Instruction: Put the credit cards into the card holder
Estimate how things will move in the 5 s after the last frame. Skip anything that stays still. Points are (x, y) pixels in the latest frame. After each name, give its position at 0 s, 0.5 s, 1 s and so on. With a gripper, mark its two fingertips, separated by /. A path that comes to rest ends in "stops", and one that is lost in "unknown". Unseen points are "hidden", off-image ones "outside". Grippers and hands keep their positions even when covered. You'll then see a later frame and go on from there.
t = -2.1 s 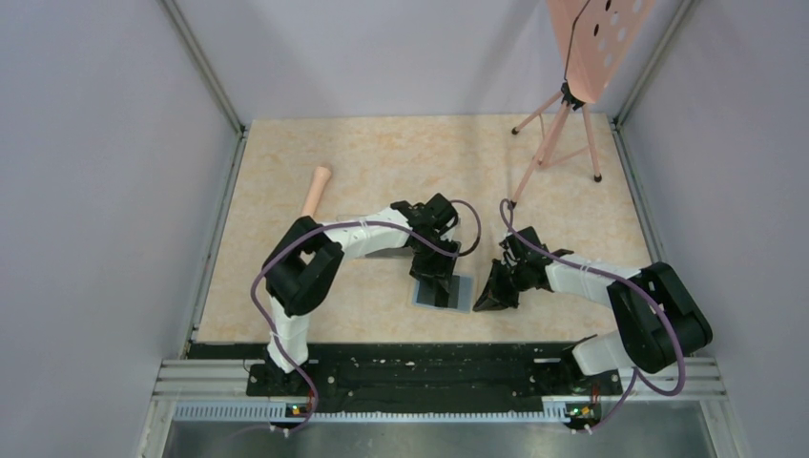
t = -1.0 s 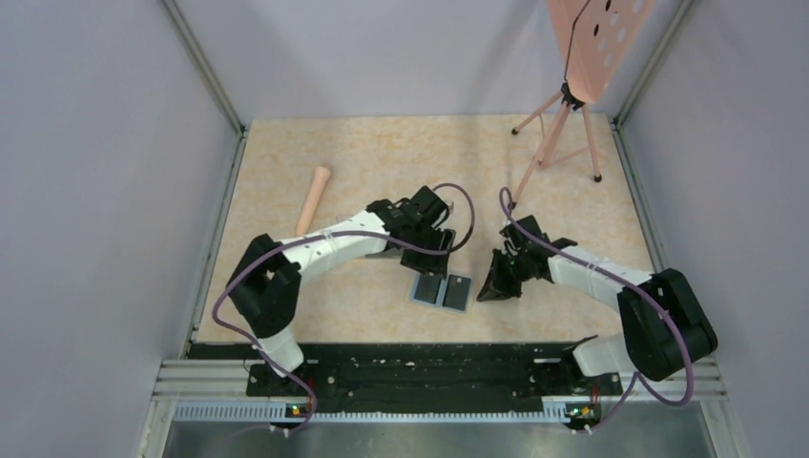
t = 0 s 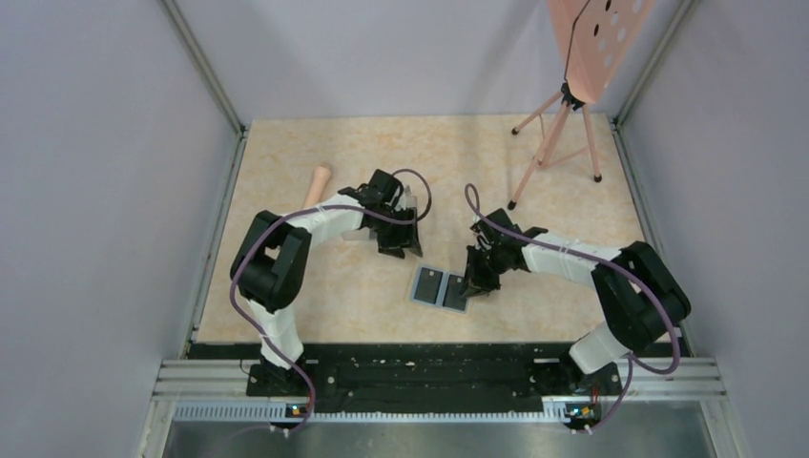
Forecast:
beige card holder with blue lining: (440, 288) (440, 288) (446, 288) (449, 288) (424, 280) (431, 292) stops
black credit card: (455, 292) (455, 292) (461, 296) (461, 296) (431, 285) hidden hidden hidden hidden hidden hidden
robot's left gripper: (405, 257)/(421, 255) (408, 285)/(423, 281) (422, 279)/(433, 275) (431, 283)/(431, 283) (403, 277)/(403, 277) (420, 285)/(430, 287) (440, 303)/(453, 306) (444, 306)/(454, 307) (449, 302)/(459, 302) (457, 300)/(467, 301) (439, 270)/(446, 270)
robot's right gripper: (459, 296)/(460, 296) (457, 297)/(457, 297) (454, 298)/(455, 298) (454, 298)/(455, 298) (451, 294)/(451, 294) (443, 276)/(443, 276) (450, 275)/(450, 275) (449, 280)/(450, 280) (458, 294)/(458, 294) (459, 293)/(459, 293) (453, 273)/(453, 273)

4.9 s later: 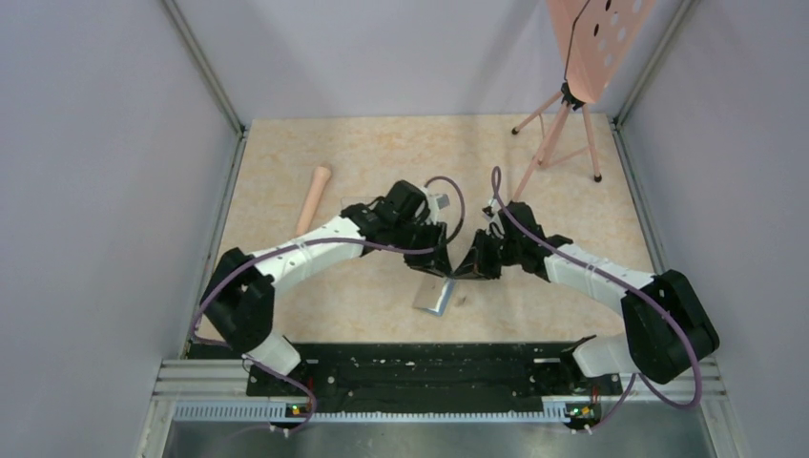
robot's left gripper: (444, 274)/(452, 274) (420, 303)/(420, 303) (428, 307)/(435, 307) (455, 295)/(467, 295) (454, 299)/(466, 302) (455, 303)/(464, 307) (463, 306)/(463, 306) (465, 296)/(469, 298) (429, 278)/(430, 278) (436, 296)/(436, 296) (441, 297)/(441, 297)
robot's right gripper: (454, 274)/(454, 274) (439, 272)/(439, 272) (449, 289)/(449, 289) (448, 289)/(448, 290) (446, 290)/(446, 290) (443, 290)/(443, 290) (447, 288)/(447, 288) (462, 282)/(462, 282) (475, 304)/(475, 304) (473, 308)/(473, 308) (463, 295)/(463, 295)

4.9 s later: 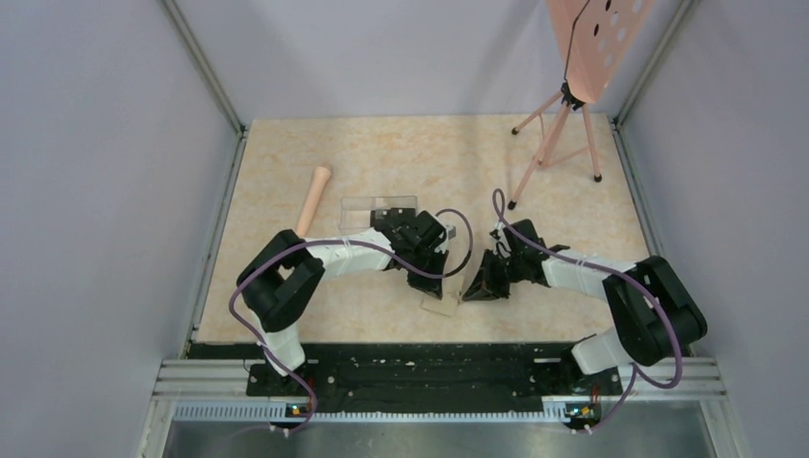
robot's right gripper: (464, 297)/(465, 297) (451, 296)/(451, 296) (451, 296)/(451, 296) (450, 295)/(450, 295) (450, 295)/(450, 295) (450, 288)/(450, 288) (450, 284)/(450, 284) (450, 283)/(451, 284) (448, 280)/(448, 280) (446, 287)/(446, 287) (445, 287)/(446, 287)

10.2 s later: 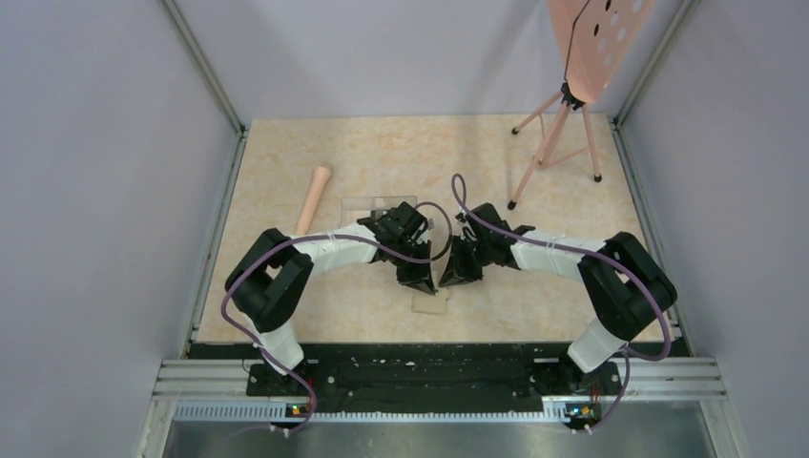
robot's left gripper: (434, 292)/(434, 292) (431, 294)/(431, 294) (433, 290)/(433, 290) (430, 294)/(430, 294) (430, 294)/(430, 294) (418, 259)/(439, 257) (352, 253)/(374, 239) (298, 238)/(331, 231) (292, 244)/(324, 242) (286, 216)/(320, 216) (276, 220)/(309, 216)
robot's right gripper: (440, 283)/(441, 284) (438, 286)/(438, 286) (438, 286)/(438, 286) (435, 289)/(436, 289) (435, 289)/(435, 289) (435, 266)/(445, 267) (480, 237)/(511, 243) (532, 236)/(570, 245) (549, 238)/(587, 245) (562, 215)/(597, 224) (565, 215)/(601, 224)

